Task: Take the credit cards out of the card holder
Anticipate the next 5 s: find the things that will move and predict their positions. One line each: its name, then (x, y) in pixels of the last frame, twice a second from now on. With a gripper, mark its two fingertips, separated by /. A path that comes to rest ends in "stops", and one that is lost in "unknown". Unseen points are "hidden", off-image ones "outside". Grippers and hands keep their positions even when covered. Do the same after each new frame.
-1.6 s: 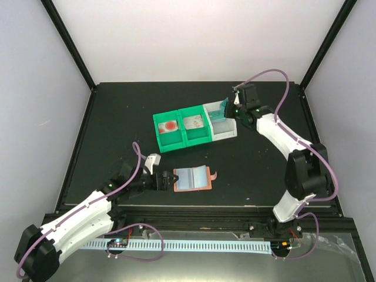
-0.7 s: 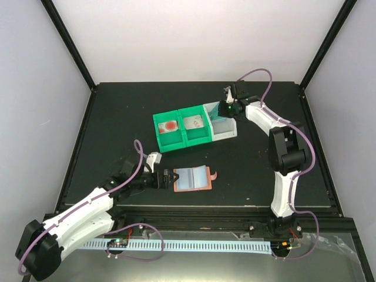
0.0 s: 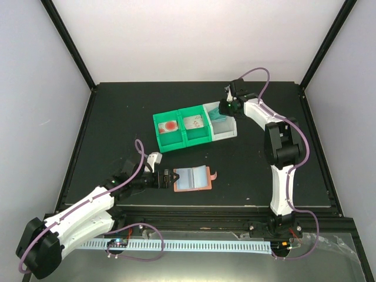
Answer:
left gripper: (179, 175)/(179, 178) (180, 175)/(180, 178) (181, 176)/(181, 179) (181, 174)/(181, 176) (181, 172)/(181, 174) (181, 173)/(181, 175) (182, 173)/(182, 176) (184, 173)/(184, 176) (186, 174)/(186, 176) (187, 174)/(187, 176) (189, 174)/(189, 176)
right gripper: (219, 107)/(220, 112) (223, 111)/(224, 116) (226, 122)/(227, 127) (209, 145)/(210, 148) (191, 167)/(192, 170) (189, 173)/(190, 176) (190, 176)/(191, 179) (191, 177)/(191, 180) (189, 178)/(190, 181) stops

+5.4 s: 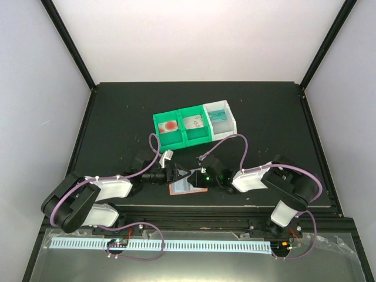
left gripper: (191, 172)/(191, 174) (189, 171)/(189, 173) (186, 171)/(186, 173) (185, 171)/(185, 173) (186, 172)/(186, 174) (186, 172)/(186, 174) (186, 172)/(186, 175) (186, 172)/(186, 174) (188, 172)/(188, 174) (192, 173)/(192, 176) (199, 174)/(199, 176)
right gripper: (187, 179)/(188, 182) (188, 180)/(189, 182) (188, 180)/(188, 183) (187, 180)/(188, 183) (187, 180)/(188, 183) (187, 180)/(188, 183) (187, 180)/(188, 183) (188, 180)/(188, 183) (188, 180)/(189, 183) (191, 179)/(191, 182) (199, 175)/(199, 178)

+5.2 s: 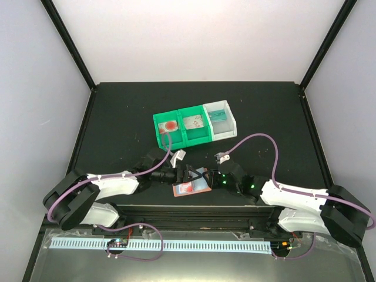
white floral credit card: hidden hidden (200, 179) (199, 179) (199, 180) (198, 180) (197, 180) (194, 180) (191, 180) (188, 180) (188, 183)
left gripper: (202, 175)/(202, 177) (201, 175)/(201, 177) (197, 174)/(197, 177) (194, 175)/(194, 178) (194, 177)/(194, 179) (194, 177)/(194, 179) (193, 178)/(193, 180) (191, 178)/(191, 180) (188, 178)/(188, 180) (184, 178)/(184, 180) (183, 180)/(183, 183)
right gripper: (203, 173)/(203, 176) (204, 172)/(204, 175) (202, 174)/(202, 177) (201, 176)/(201, 179) (202, 179)/(202, 182) (203, 181)/(203, 184) (202, 181)/(203, 184) (202, 181)/(203, 184) (203, 181)/(203, 184) (203, 178)/(203, 181) (199, 172)/(199, 175)

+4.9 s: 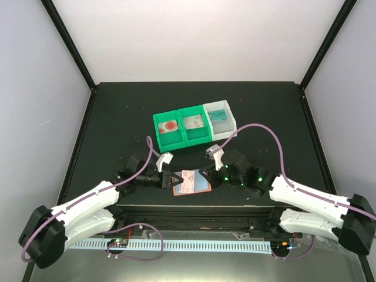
white floral credit card: (187, 182) (190, 192) (190, 193) (190, 192) (192, 184) (193, 161) (194, 138) (194, 122) (190, 119) (192, 121) (193, 122)
left gripper: (183, 179)/(183, 182) (184, 187)/(184, 190) (184, 189)/(184, 192) (184, 189)/(184, 192) (185, 185)/(184, 190) (182, 181)/(181, 185) (178, 177)/(178, 180) stops
right gripper: (199, 170)/(199, 173) (197, 184)/(198, 187) (197, 185)/(197, 189) (197, 184)/(197, 186) (198, 176)/(198, 179) (198, 157)/(198, 160) (198, 138)/(198, 141) (196, 124)/(195, 127) (190, 122)/(190, 125) stops

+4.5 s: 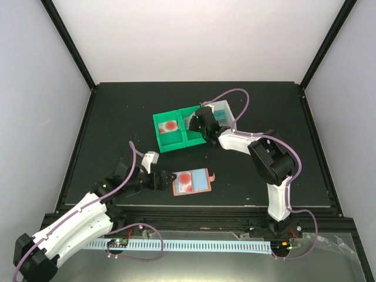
left gripper: (176, 175)/(176, 178) (176, 176)/(176, 179) (177, 177)/(177, 179) (178, 178)/(178, 180) (176, 178)/(176, 180) (177, 180)/(177, 182) stops
right gripper: (190, 123)/(190, 127) (190, 120)/(189, 126) (195, 125)/(195, 130) (196, 142)/(197, 146) (191, 161)/(192, 165) (190, 171)/(190, 174) (189, 175)/(189, 178) (189, 177)/(190, 180) stops

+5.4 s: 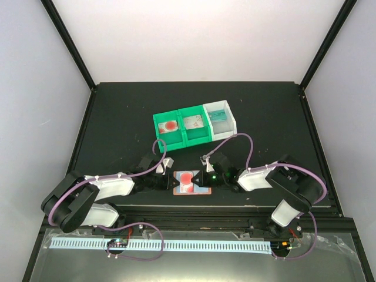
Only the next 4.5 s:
white credit card with red circles: (187, 182) (187, 183) (187, 184) (188, 184) (190, 185) (193, 184) (198, 180) (199, 176) (195, 168) (190, 165)
left gripper: (179, 182)/(179, 184) (179, 182)/(179, 184) (179, 182)/(179, 184) (179, 182)/(179, 184) (179, 182)/(179, 184) (178, 182)/(178, 184) (177, 182)/(177, 184) (180, 176)/(180, 178) (183, 168)/(183, 171) (183, 168)/(183, 171)
right gripper: (191, 179)/(191, 182) (192, 180)/(192, 182) (192, 180)/(192, 183) (193, 182)/(193, 183) (195, 182)/(195, 184) (198, 180)/(198, 183) (202, 177)/(202, 179) (203, 173)/(203, 176) (200, 167)/(200, 169) (197, 164)/(197, 166)

